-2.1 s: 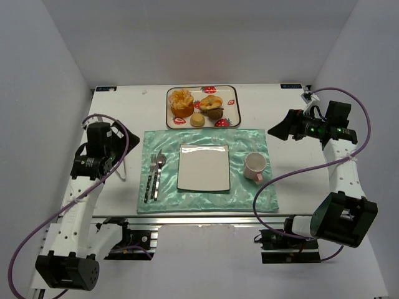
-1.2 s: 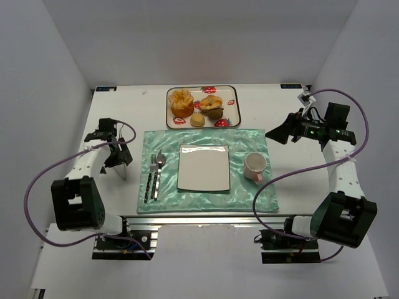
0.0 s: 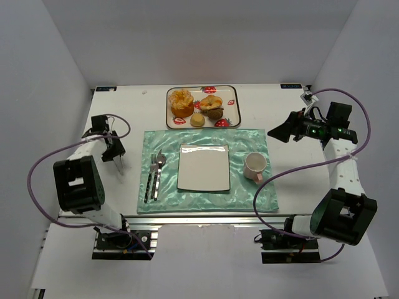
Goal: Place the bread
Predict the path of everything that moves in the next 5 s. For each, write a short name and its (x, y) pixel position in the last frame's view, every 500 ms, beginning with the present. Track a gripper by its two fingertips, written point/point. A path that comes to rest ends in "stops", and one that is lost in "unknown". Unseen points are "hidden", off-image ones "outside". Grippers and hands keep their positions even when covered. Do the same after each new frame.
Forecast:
metal tongs: (117, 151) (121, 137) (154, 118) (181, 121) (189, 121) (188, 123) (189, 122) (189, 124) (190, 125) (182, 131) (174, 152)
small round yellow bun: (198, 120) (198, 120) (198, 120) (198, 120) (198, 120) (198, 120) (198, 120) (198, 120) (198, 118) (194, 122) (192, 143)
robot's left gripper: (112, 159)/(122, 154) (115, 145)/(127, 138) (155, 122)/(166, 120) (176, 127)/(186, 126) (177, 128)/(188, 129) (178, 128)/(189, 129) (179, 127)/(191, 128) (181, 130)/(192, 131) (183, 130)/(189, 130) (178, 125)/(185, 125) (171, 161)/(177, 161)

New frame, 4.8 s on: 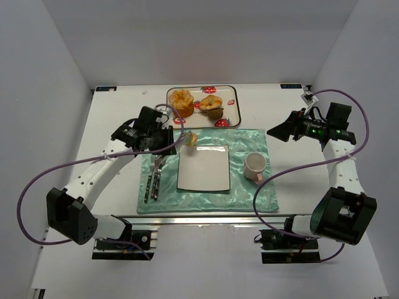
metal tongs: (174, 148) (176, 159) (175, 153) (193, 134) (204, 123) (201, 121) (205, 119) (207, 119) (207, 119) (208, 120) (206, 115)
small round yellow bun: (191, 138) (194, 154) stops
dark brown bread: (214, 113) (214, 113) (214, 113) (216, 113) (218, 112) (217, 112) (217, 112) (217, 112) (217, 112) (216, 111) (219, 99)
robot's left gripper: (170, 153)/(176, 153) (170, 163)/(182, 164) (168, 155)/(180, 156) (186, 134)/(197, 134) (194, 129)/(205, 129) (191, 127)/(202, 128) (195, 124)/(207, 124) (197, 128)/(209, 127) (201, 126)/(211, 126) (204, 128)/(208, 128) (202, 118)/(206, 119)

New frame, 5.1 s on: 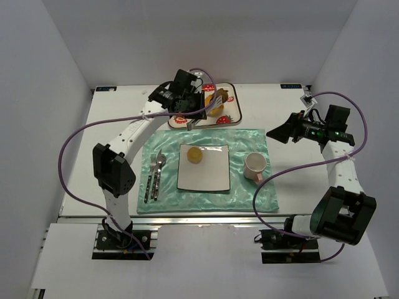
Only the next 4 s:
metal tongs: (205, 113) (198, 133) (188, 166) (189, 169) (185, 163) (155, 141) (123, 145) (115, 157) (113, 157)
dark brown bread: (220, 96) (219, 121) (215, 156) (215, 160) stops
robot's left gripper: (201, 118)/(206, 118) (196, 137)/(200, 137) (185, 170)/(189, 171) (179, 172)/(190, 177) (177, 165)/(188, 170) (147, 144)/(158, 144) (115, 159)/(125, 155) (106, 165)/(119, 159) (103, 165)/(120, 157)

